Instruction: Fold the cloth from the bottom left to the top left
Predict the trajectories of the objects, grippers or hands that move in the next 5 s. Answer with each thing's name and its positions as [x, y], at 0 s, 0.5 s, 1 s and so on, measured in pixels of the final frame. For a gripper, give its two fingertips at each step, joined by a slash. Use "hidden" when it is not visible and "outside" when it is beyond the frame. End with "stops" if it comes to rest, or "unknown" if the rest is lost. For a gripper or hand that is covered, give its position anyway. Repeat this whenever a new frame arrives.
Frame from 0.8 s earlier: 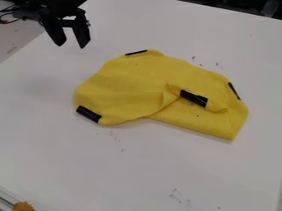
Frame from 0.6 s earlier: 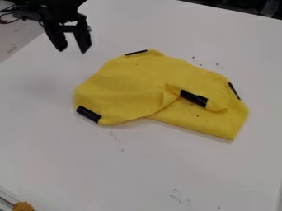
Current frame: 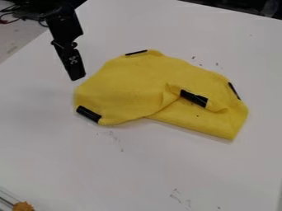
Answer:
yellow cloth: [160, 94] [160, 94] [160, 94] [160, 94] [160, 94] [160, 94] [161, 93] [162, 91] [164, 89] [154, 84] [152, 83]
black gripper: [75, 79]/[81, 77] [80, 87]/[68, 104] [91, 99]/[74, 119] [97, 106]/[80, 126] [98, 109]/[87, 121] [96, 112]/[91, 118] [94, 107]/[91, 109] [96, 81]/[93, 82] [104, 63]/[102, 65] [96, 48]/[95, 51] [96, 53]/[97, 55]

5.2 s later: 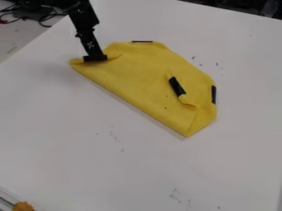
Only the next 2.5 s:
black gripper: [97, 56]/[98, 59] [93, 52]/[96, 54] [93, 47]/[98, 48] [91, 51]/[104, 59] [83, 70]/[105, 78] [56, 96]/[82, 108]

